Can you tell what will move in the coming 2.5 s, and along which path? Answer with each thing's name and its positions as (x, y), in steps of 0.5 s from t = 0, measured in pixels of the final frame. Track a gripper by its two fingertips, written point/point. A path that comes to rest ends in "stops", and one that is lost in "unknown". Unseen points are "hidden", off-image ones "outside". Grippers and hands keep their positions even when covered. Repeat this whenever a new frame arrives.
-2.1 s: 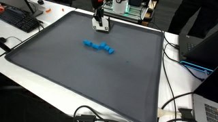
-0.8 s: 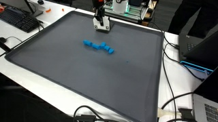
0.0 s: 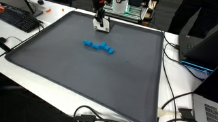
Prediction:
gripper: (102, 27)/(102, 27) (103, 27)/(102, 27) (103, 24)/(101, 28) (102, 17)/(100, 23) (99, 6)/(100, 11) outside/(101, 3)

